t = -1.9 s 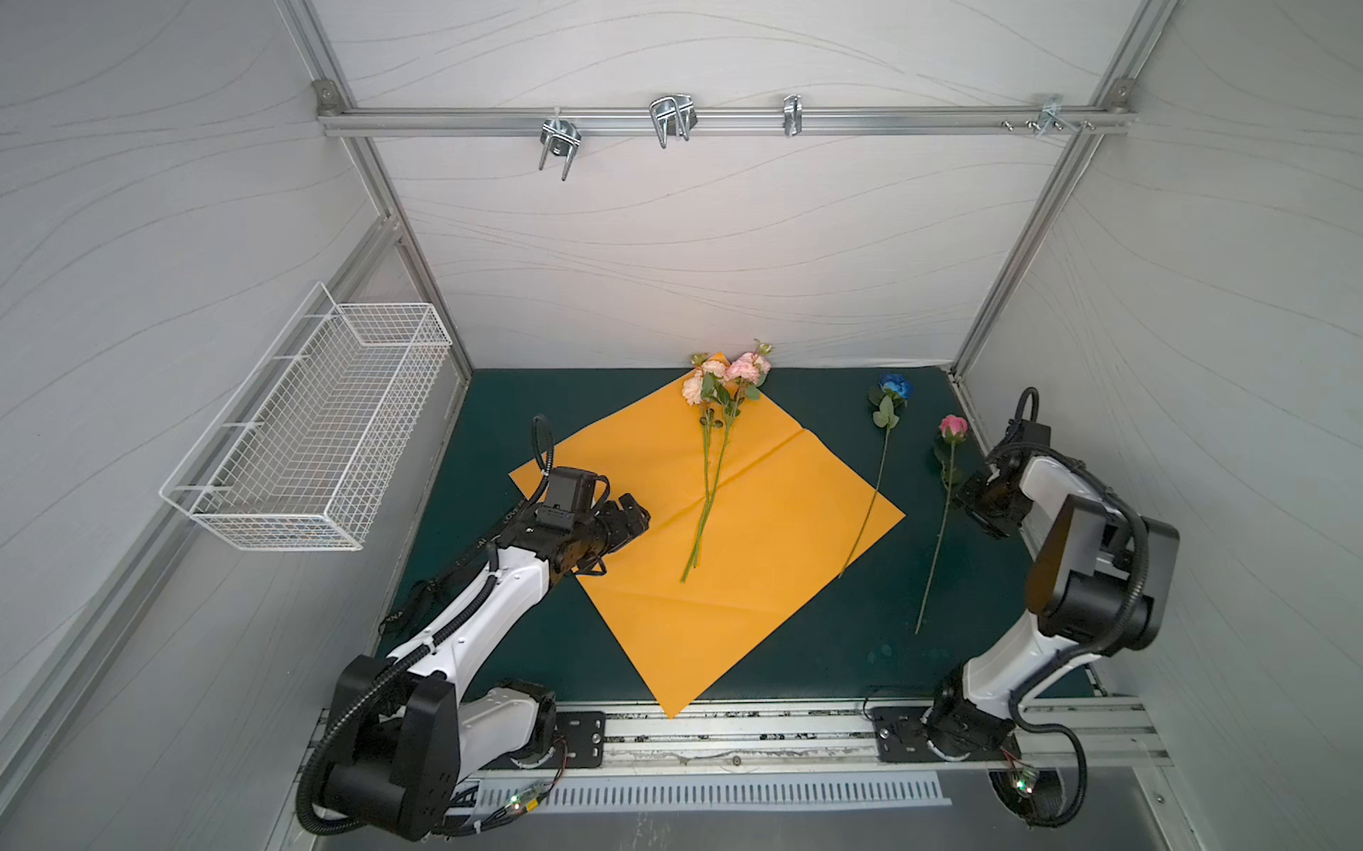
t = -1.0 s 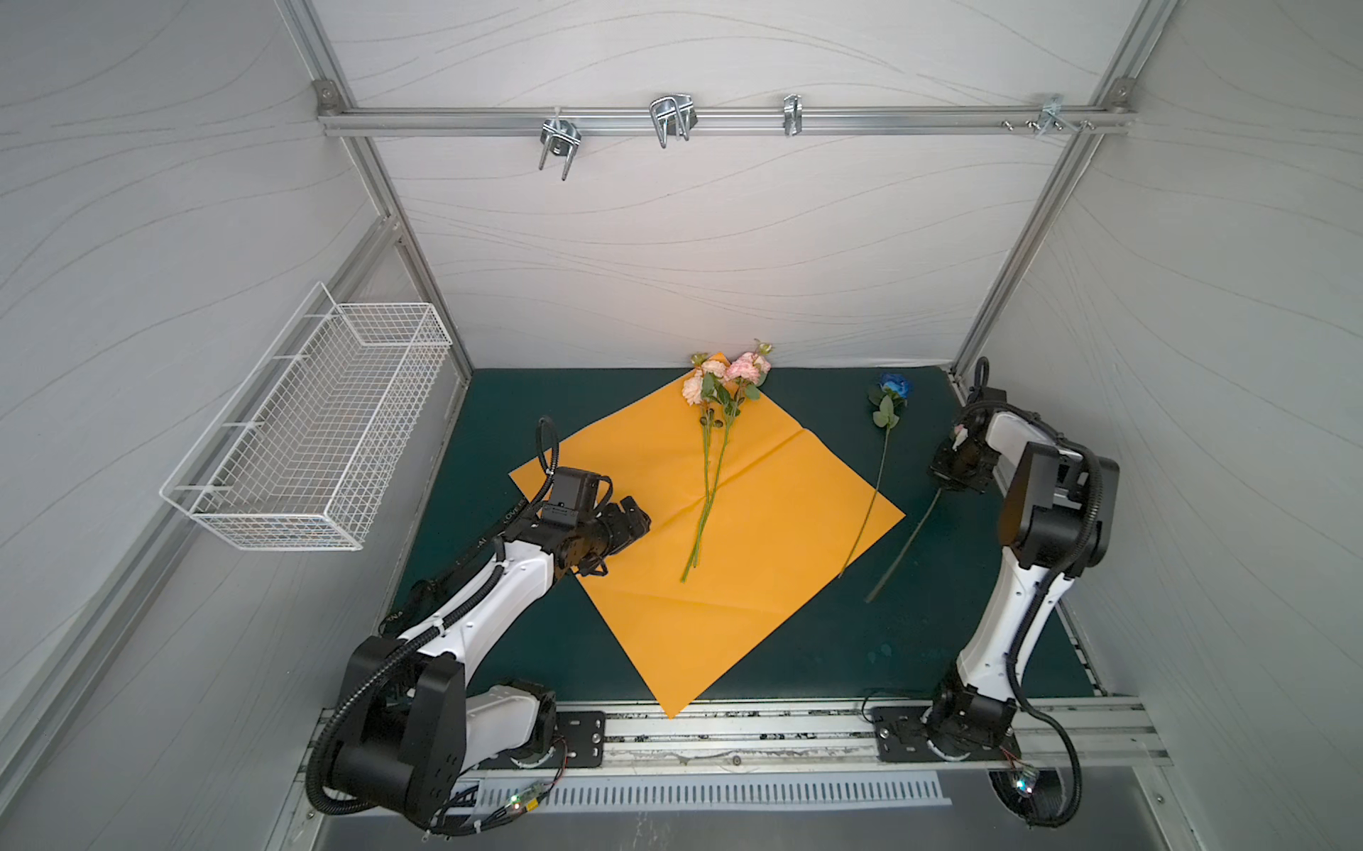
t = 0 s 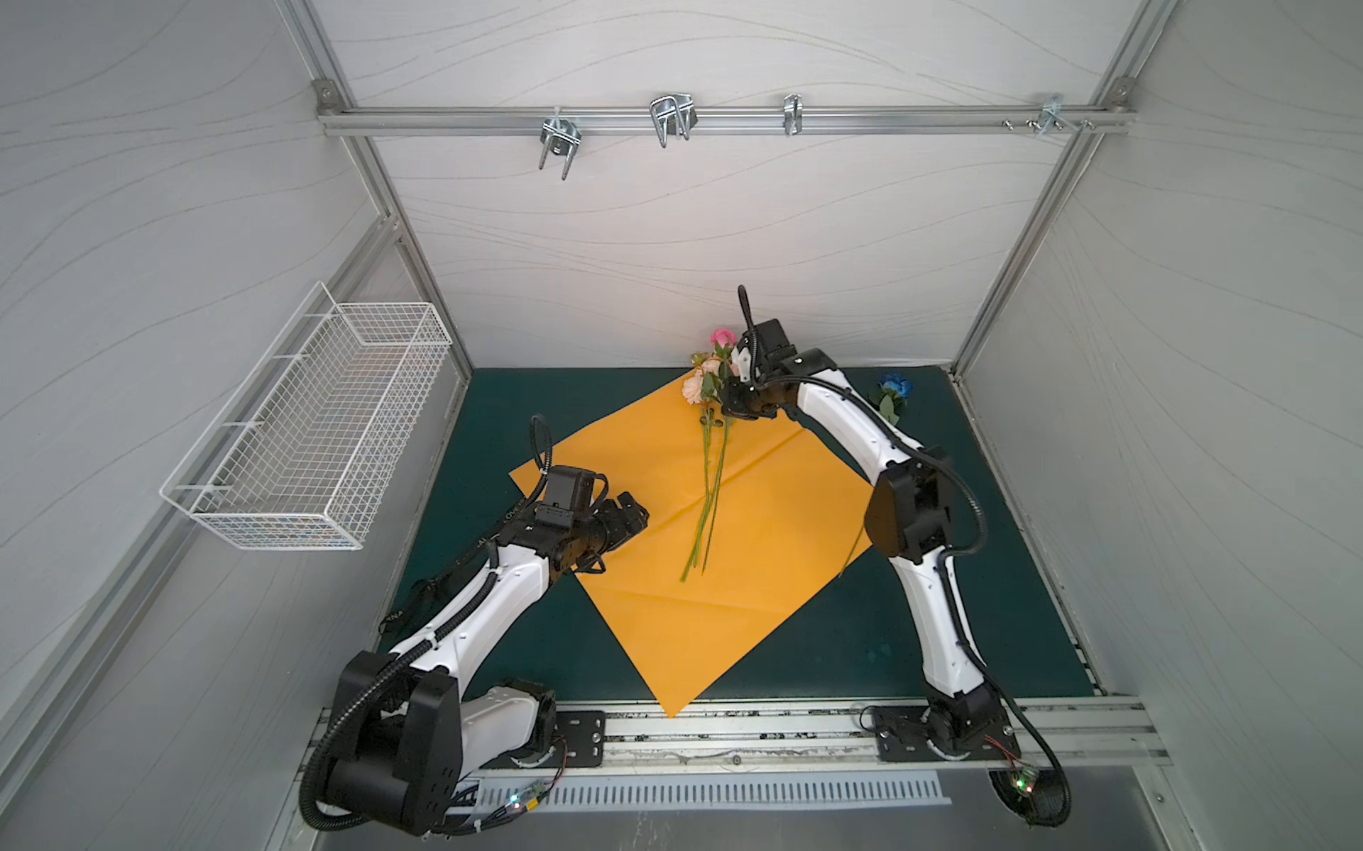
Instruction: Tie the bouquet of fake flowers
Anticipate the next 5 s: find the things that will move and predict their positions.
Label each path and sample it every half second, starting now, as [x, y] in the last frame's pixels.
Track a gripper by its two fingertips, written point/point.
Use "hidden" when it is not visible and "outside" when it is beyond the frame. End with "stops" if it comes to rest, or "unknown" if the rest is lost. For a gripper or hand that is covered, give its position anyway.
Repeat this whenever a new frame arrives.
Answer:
blue rose: [877, 466] [877, 466] [877, 466] [877, 466] [877, 466] [876, 466] [873, 447] [820, 449] [743, 464] [722, 454] [722, 434]
robot's right gripper: [724, 409]/[726, 409] [708, 423]/[714, 425] [726, 413]/[740, 416] [862, 436]/[879, 443] [877, 446]/[895, 453] [882, 434]/[889, 436] [886, 424]/[888, 425] [786, 408]/[787, 408] [738, 425]/[740, 426] [725, 414]/[727, 415] [730, 390]/[731, 390]

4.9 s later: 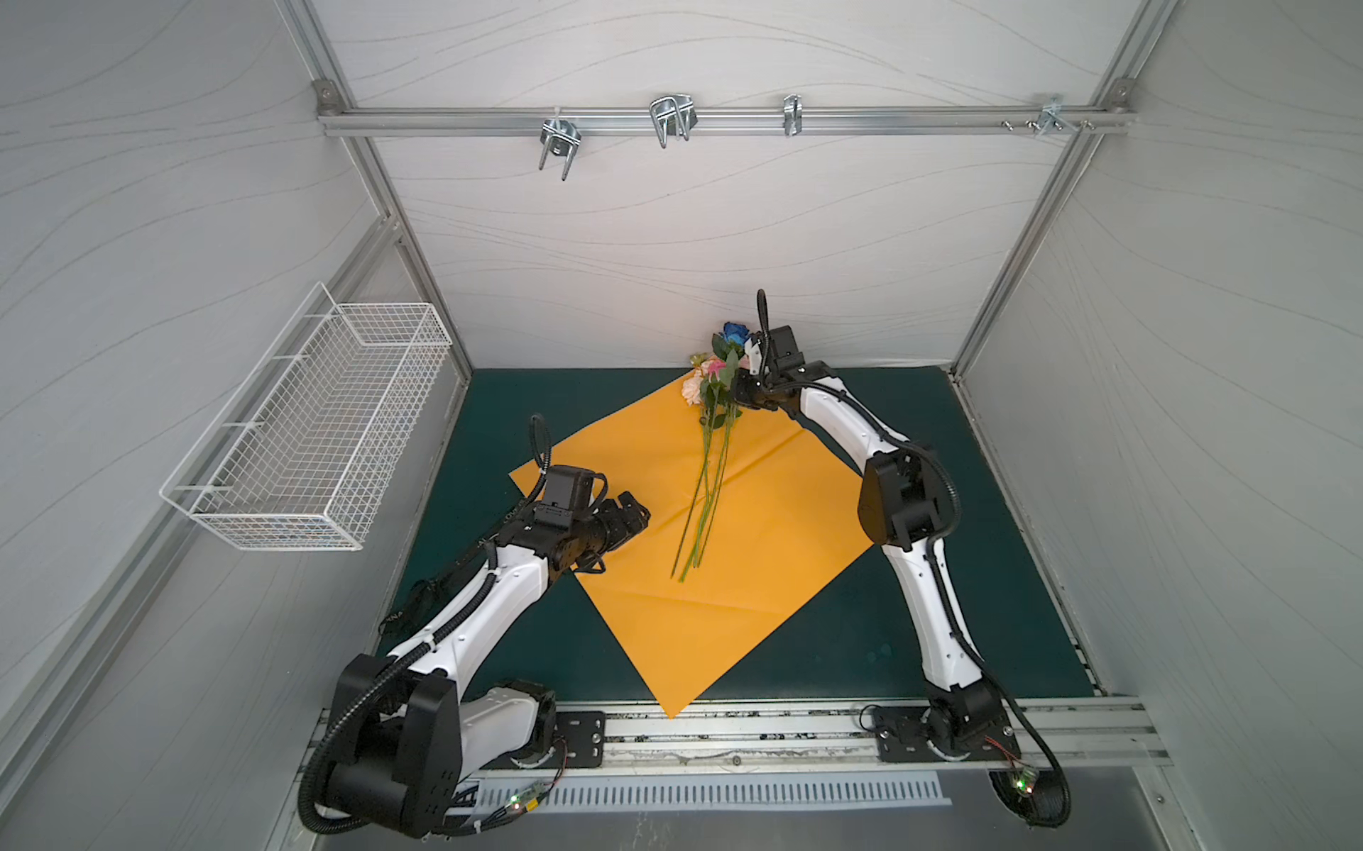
robot's left gripper: [609, 542]/[647, 513] [609, 544]/[647, 516] [609, 545]/[647, 516] [585, 574]/[626, 542] [581, 617]/[618, 582] [593, 590]/[624, 559] [600, 587]/[627, 558] [616, 584]/[631, 565] [628, 575]/[637, 560] [633, 570]/[641, 556] [636, 567]/[644, 553]
robot's right gripper: [729, 393]/[731, 393] [727, 391]/[734, 392] [730, 390]/[746, 394] [766, 442]/[793, 442] [779, 535]/[829, 520] [780, 527]/[831, 514] [730, 593]/[771, 553] [716, 656]/[744, 599] [716, 671]/[740, 611] [719, 683]/[737, 621] [700, 684]/[717, 621]

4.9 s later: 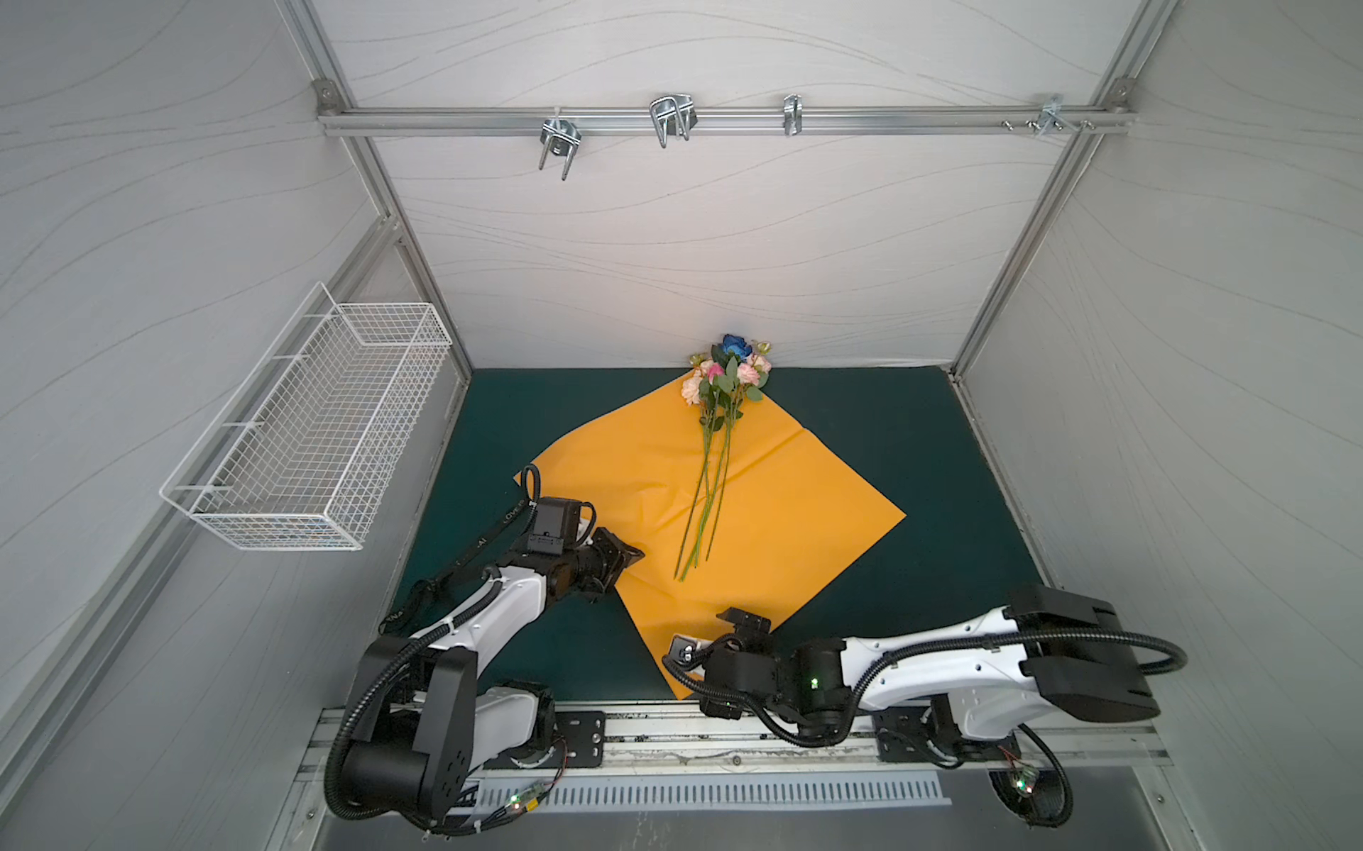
orange wrapping paper: [705, 521] [706, 516] [707, 509] [707, 500] stops
robot's left gripper: [635, 569]/[643, 554] [639, 554]/[646, 540] [640, 554]/[646, 540] [636, 563]/[647, 540] [602, 585]/[627, 549] [590, 587]/[617, 556] [612, 576]/[632, 553] [639, 564]/[653, 546] stops
robot's right gripper: [701, 682]/[719, 619] [702, 699]/[715, 632] [691, 635]/[702, 610] [703, 582]/[705, 578] [687, 548]/[688, 546] [691, 546]/[691, 544] [696, 539]/[696, 537] [699, 539]/[699, 538] [699, 544]/[700, 542] [697, 543]/[713, 524] [720, 532]/[748, 512]

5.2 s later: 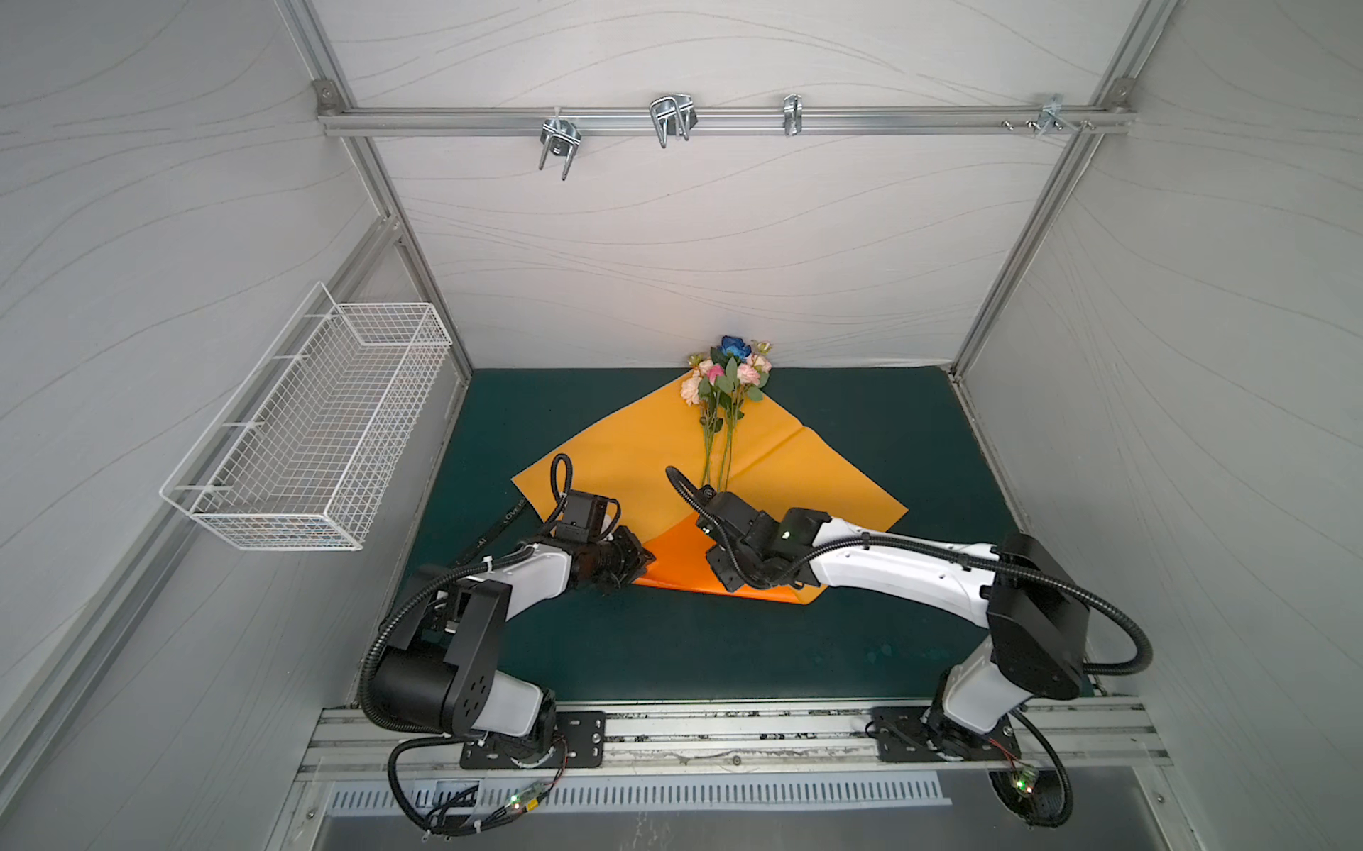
robot's left gripper: [646, 568]/[654, 558] [646, 568]/[654, 558] [648, 568]/[656, 558] [671, 562]/[680, 554] [678, 557]/[683, 552] [678, 557]/[683, 552] [678, 557]/[683, 552] [681, 557]/[686, 552] [692, 558]/[698, 553] stops
robot's right gripper: [716, 560]/[736, 546] [726, 581]/[739, 573] [726, 577]/[740, 570] [725, 578]/[739, 571] [748, 577]/[773, 571] [783, 603]/[810, 600] [772, 599]/[788, 597] [788, 585]/[789, 585] [801, 582]/[802, 582] [803, 581]/[822, 582] [760, 569]/[774, 565]

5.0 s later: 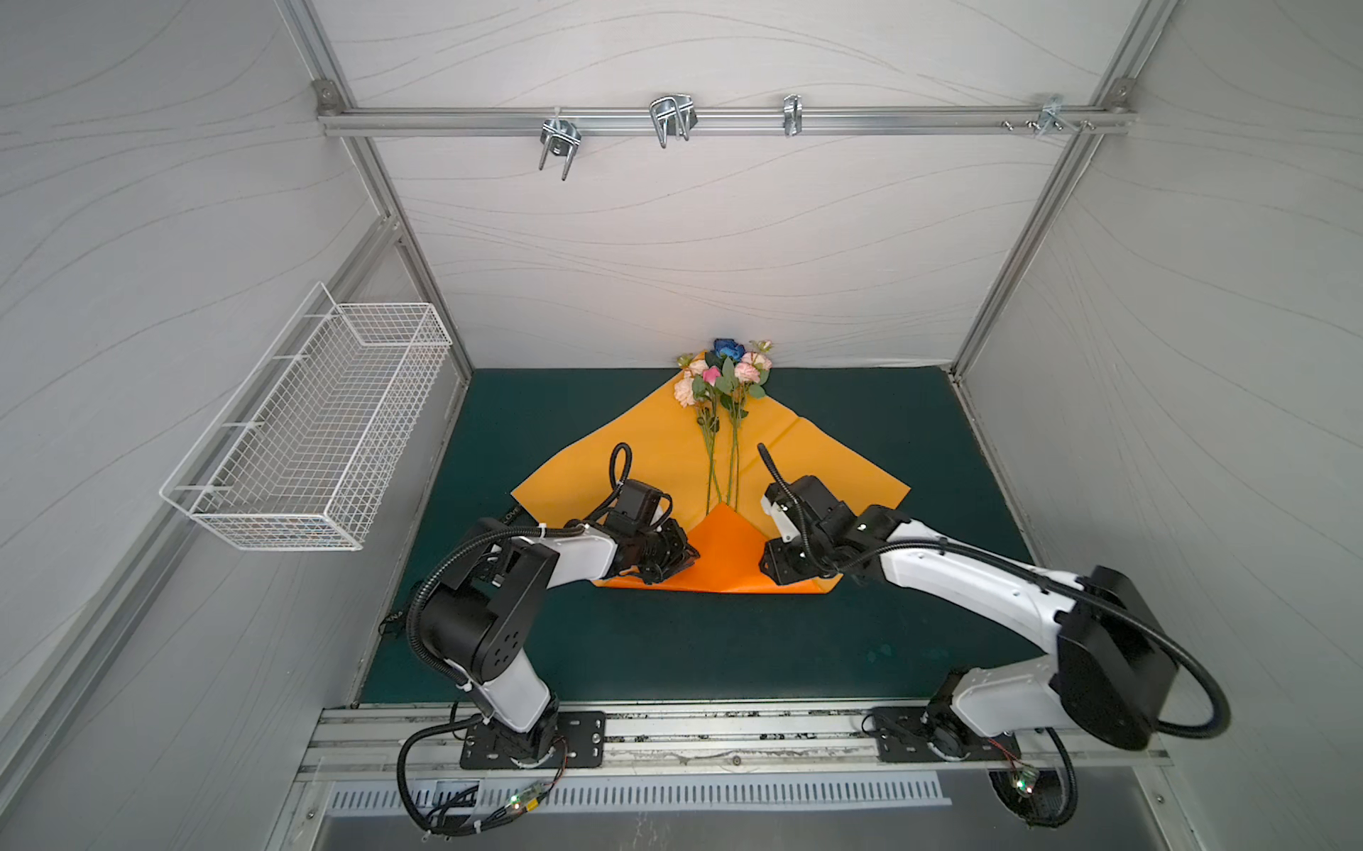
orange wrapping paper: [709, 489] [709, 491] [709, 491] [709, 491] [709, 491] [710, 491] [715, 489] [722, 487] [732, 485] stops
robot's left gripper: [692, 560]/[697, 555] [667, 564]/[677, 556] [575, 585]/[604, 553] [572, 577]/[595, 550] [582, 560]/[594, 545] [586, 549]/[588, 547] [586, 534]/[586, 534] [613, 516]/[613, 516] [625, 501]/[625, 501] [630, 494]/[630, 494] [641, 491]/[642, 491]
robot's right gripper: [760, 569]/[774, 565] [730, 585]/[741, 582] [725, 583]/[735, 580] [713, 578]/[724, 574] [705, 589]/[715, 585] [703, 592]/[713, 588] [700, 588]/[710, 584] [696, 580]/[706, 577] [700, 581]/[710, 577] [710, 575]/[719, 571] [717, 594]/[722, 592]

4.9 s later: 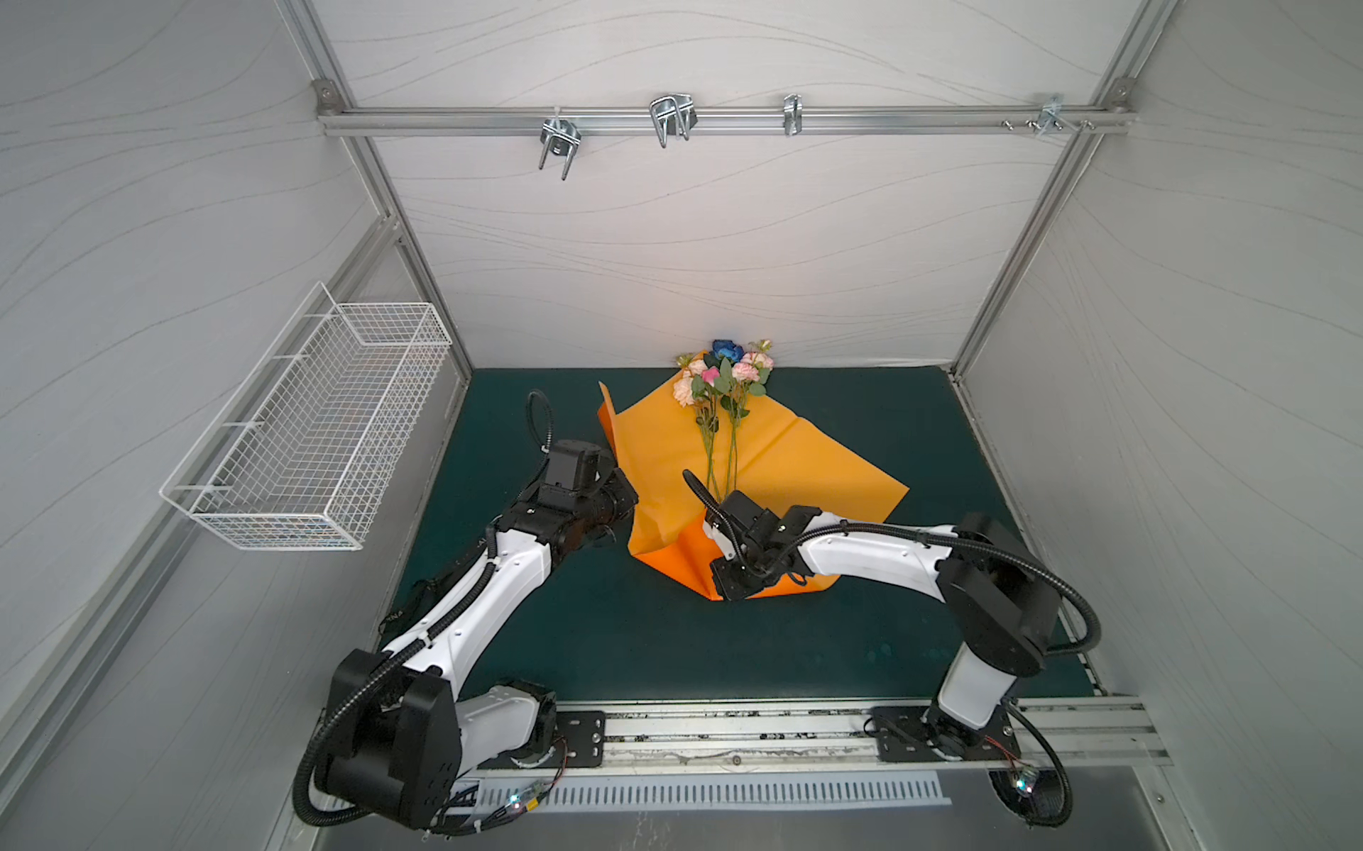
robot's left gripper: [636, 495]/[636, 495] [667, 476]/[667, 476] [697, 463]/[697, 463] [721, 472]/[721, 471] [670, 501]/[670, 501] [644, 529]/[644, 529] [628, 527]/[628, 527] [622, 545]/[622, 544] [622, 543]/[623, 543] [623, 540]/[624, 539] [635, 529]/[635, 529]
robot's right gripper: [717, 592]/[723, 590] [716, 594]/[722, 592] [733, 581]/[739, 579] [738, 575]/[746, 573] [702, 582]/[709, 579] [686, 594]/[693, 591] [690, 588]/[698, 584] [694, 602]/[702, 596] [682, 596]/[691, 590] stops

